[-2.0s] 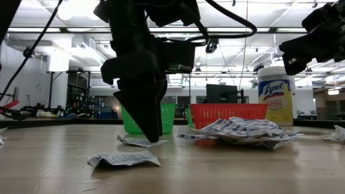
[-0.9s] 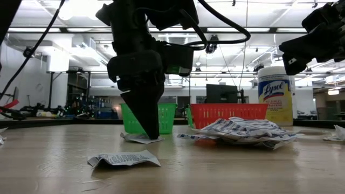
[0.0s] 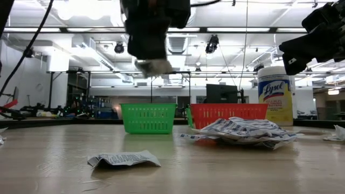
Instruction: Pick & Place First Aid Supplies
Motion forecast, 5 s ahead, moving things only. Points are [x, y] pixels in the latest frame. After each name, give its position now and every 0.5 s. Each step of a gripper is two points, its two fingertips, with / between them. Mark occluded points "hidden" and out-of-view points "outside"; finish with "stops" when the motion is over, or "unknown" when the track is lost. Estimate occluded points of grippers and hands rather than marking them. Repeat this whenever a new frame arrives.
white printed packet: [154, 67] [169, 51] [169, 60] [169, 70] [169, 79] hidden hidden hidden hidden hidden hidden
robot's left gripper: [164, 70]/[164, 70] [177, 54]/[177, 54] [181, 54]/[181, 54] [181, 63]/[181, 63] [174, 78]/[174, 78] [163, 86]/[163, 86] [160, 102]/[160, 102] [162, 107]/[162, 107] [160, 108]/[160, 108] [158, 108]/[159, 108] [156, 102]/[158, 102]

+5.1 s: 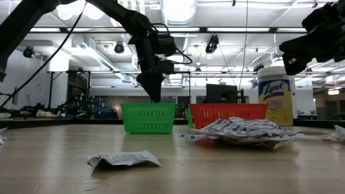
robot's left gripper: [156, 100]/[158, 100] [154, 88]/[156, 87] [152, 66]/[154, 65] [149, 52]/[151, 50] [136, 43]/[137, 40] [107, 24]/[102, 17] [54, 11]/outside [36, 14]/outside [67, 35]/[42, 9] [109, 77]/[84, 47] [144, 103]/[126, 90]

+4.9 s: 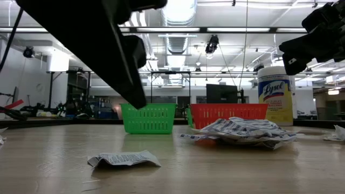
white printed packet: [124, 159] [124, 159] [124, 159] [124, 159] [130, 159] [137, 158] [138, 157] [118, 126] [113, 72] [138, 62] [163, 65]
robot's left gripper: [137, 98]/[120, 80] [140, 130]/[109, 134] [147, 123]/[117, 126] [147, 139]/[115, 145] [151, 152]/[124, 160] [144, 156]/[134, 160] [141, 157]/[140, 157] [126, 126]/[126, 126] [124, 77]/[124, 77] [153, 55]/[153, 55] [171, 58]/[171, 58]

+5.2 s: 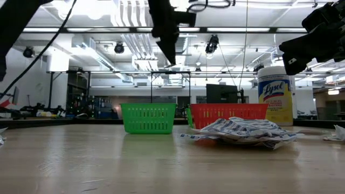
white printed packet: [174, 66] [163, 83] [157, 101] hidden hidden hidden hidden hidden hidden hidden hidden
robot's left gripper: [173, 64]/[173, 64] [160, 82]/[160, 82] [155, 99]/[155, 99] [155, 102]/[156, 102] [152, 87]/[156, 87] [143, 63]/[147, 62] [121, 64]/[126, 62] [114, 45]/[116, 39] [97, 34]/[93, 25] [93, 55]/[85, 47] [90, 43]/[84, 37]

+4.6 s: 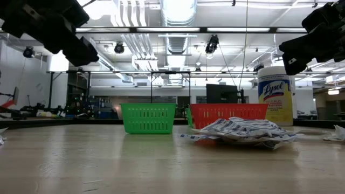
robot's left gripper: [97, 54]/[89, 47] [86, 42]/[80, 36] [74, 44]/[68, 38] [84, 51]/[80, 46] [84, 59]/[81, 55] [84, 60]/[81, 56] [85, 58]/[82, 53] stops
robot's right gripper: [282, 47]/[280, 48] [282, 47]/[280, 48] [282, 47]/[280, 48] [282, 47]/[280, 48] [282, 47]/[280, 48] outside outside outside [321, 30]/[321, 32] [307, 39]/[307, 42] [308, 52]/[309, 61]

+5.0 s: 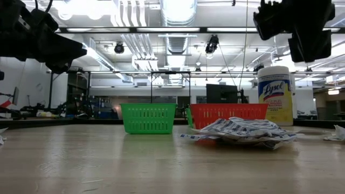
white packet: [308, 134] [308, 134] [309, 135] [309, 136] [308, 135] [308, 135] [308, 135] [311, 137] [313, 136] [304, 104] [246, 19]
robot's right gripper: [308, 52]/[309, 61] [308, 85]/[310, 92] [313, 116]/[315, 118] [307, 134]/[309, 134] [298, 113]/[300, 115] [300, 120]/[302, 121] [302, 128]/[303, 129] [306, 143]/[308, 142] [308, 145]/[309, 144] [302, 101]/[302, 102] [245, 19]/[245, 21]

